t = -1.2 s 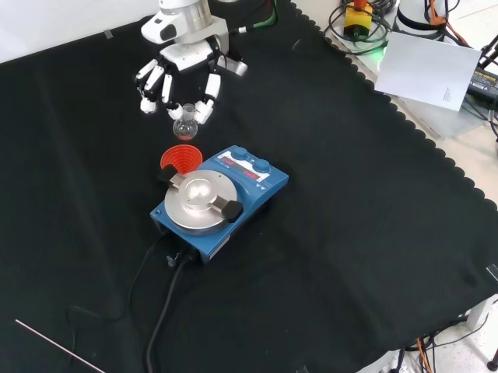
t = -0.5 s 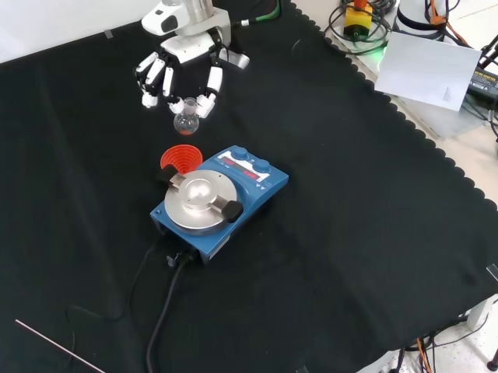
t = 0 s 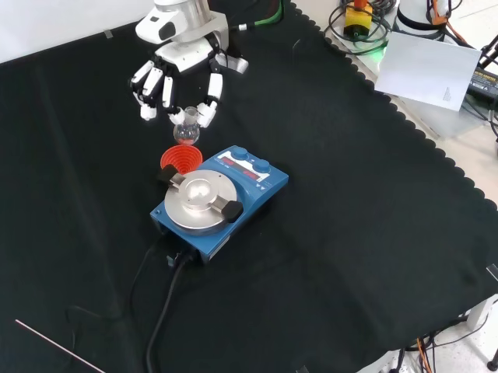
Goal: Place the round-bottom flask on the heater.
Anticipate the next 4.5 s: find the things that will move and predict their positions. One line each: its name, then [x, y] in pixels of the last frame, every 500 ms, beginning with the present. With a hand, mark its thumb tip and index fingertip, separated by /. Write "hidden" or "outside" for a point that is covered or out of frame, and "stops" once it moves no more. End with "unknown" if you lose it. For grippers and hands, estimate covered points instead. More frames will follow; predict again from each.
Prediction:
clear glass round-bottom flask: [188, 128] [195, 146] [203, 163] [204, 172] [201, 176] [199, 178] [198, 183] stops
white five-fingered robot hand: [202, 123]/[180, 120] [209, 140]/[188, 139] [216, 156]/[195, 158] [217, 164]/[196, 166] [215, 168]/[194, 171] [212, 169]/[191, 173] [210, 175]/[189, 179] [210, 175]/[185, 181] [214, 172]/[167, 187] [214, 166]/[163, 180]

